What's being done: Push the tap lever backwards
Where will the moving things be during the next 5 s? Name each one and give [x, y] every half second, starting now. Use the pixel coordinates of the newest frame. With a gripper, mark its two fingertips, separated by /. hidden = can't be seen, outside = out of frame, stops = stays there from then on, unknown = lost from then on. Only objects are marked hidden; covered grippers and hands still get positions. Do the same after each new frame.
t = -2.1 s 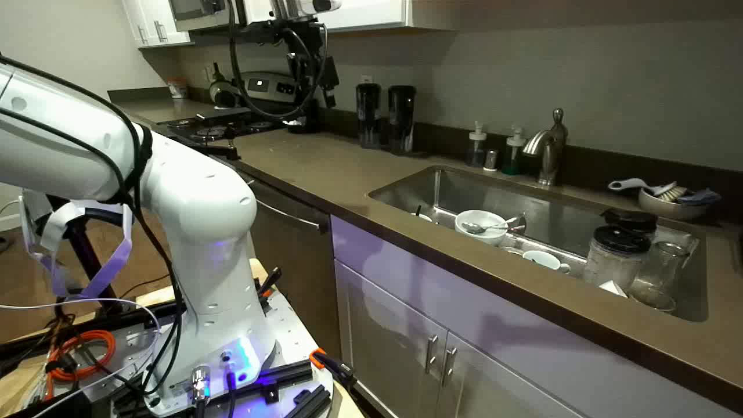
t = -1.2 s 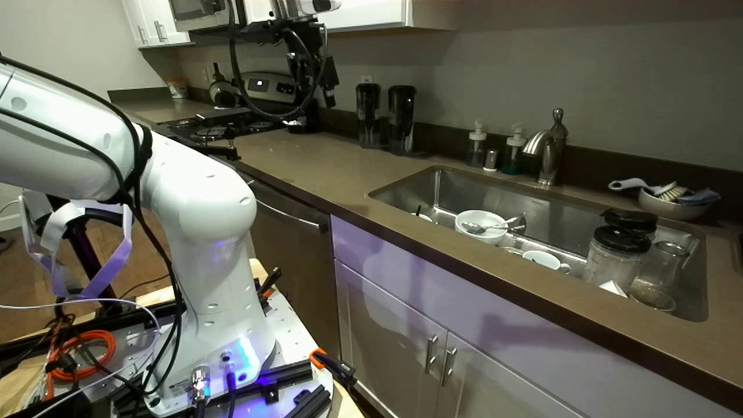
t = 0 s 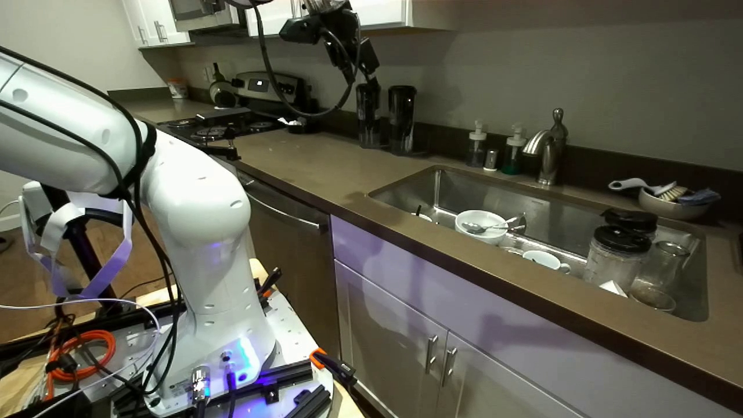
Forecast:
gripper: [374, 88]/[354, 84] [388, 89]/[367, 83] [400, 82]/[379, 75] [452, 83]/[429, 76] [501, 78]/[475, 75] [531, 75]/[505, 71] [546, 83]/[520, 78] [546, 78]/[521, 72] [550, 94]/[525, 85] [560, 111]/[535, 102] [558, 113]/[545, 109]

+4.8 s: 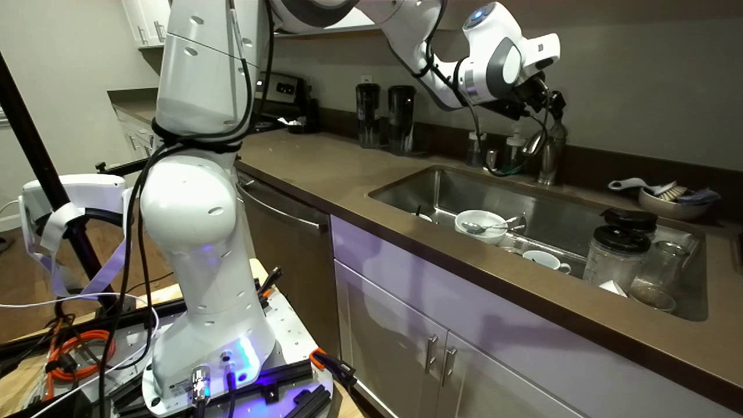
gripper: [559, 117]/[541, 110] [559, 112]/[553, 110] [557, 111]/[557, 111] [557, 111]/[556, 111] [556, 112]/[556, 112] [552, 128]/[552, 128] [552, 128]/[552, 128] [552, 118]/[552, 118] [556, 111]/[556, 111] [565, 105]/[565, 105] [572, 103]/[572, 103]

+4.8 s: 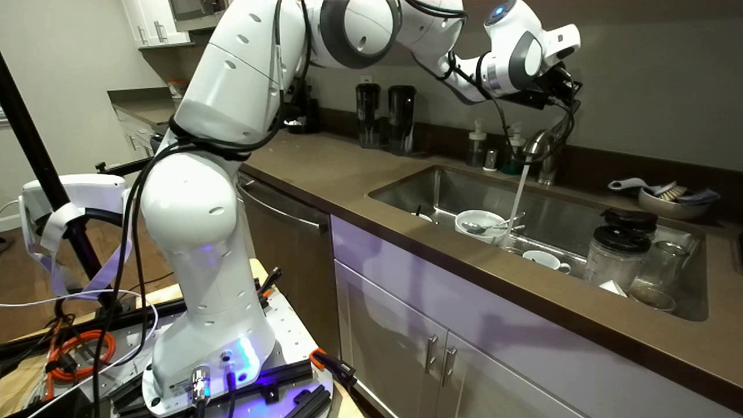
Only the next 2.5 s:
gripper: [572, 104]/[571, 103] [574, 101]/[573, 101] [578, 99]/[577, 99] [572, 102]/[572, 102] [557, 102]/[557, 102] [542, 105]/[541, 105]

